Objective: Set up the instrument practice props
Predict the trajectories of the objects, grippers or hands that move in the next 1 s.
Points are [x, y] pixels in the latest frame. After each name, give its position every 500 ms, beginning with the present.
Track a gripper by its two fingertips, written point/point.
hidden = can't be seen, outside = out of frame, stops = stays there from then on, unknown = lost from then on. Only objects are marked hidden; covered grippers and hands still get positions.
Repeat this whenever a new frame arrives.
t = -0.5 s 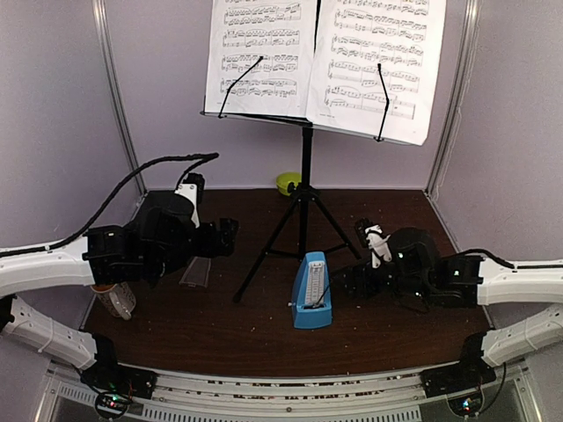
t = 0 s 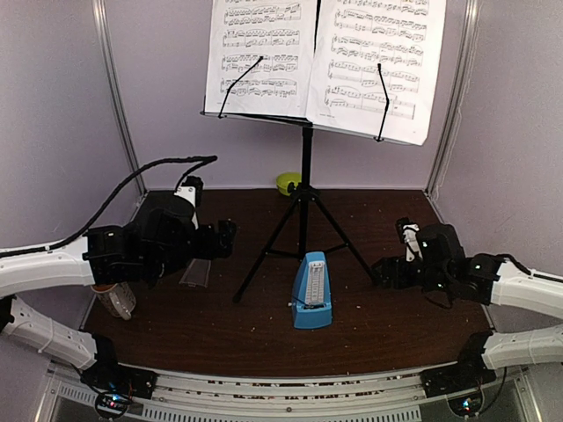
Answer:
metronome pendulum rod: [303, 302] [309, 292] [323, 302]
robot's left gripper: [196, 224]/[234, 226] [172, 228]/[205, 221] [161, 204]/[194, 195]
robot's right gripper: [374, 267]/[401, 262] [394, 221]/[423, 221] [419, 193]/[443, 198]

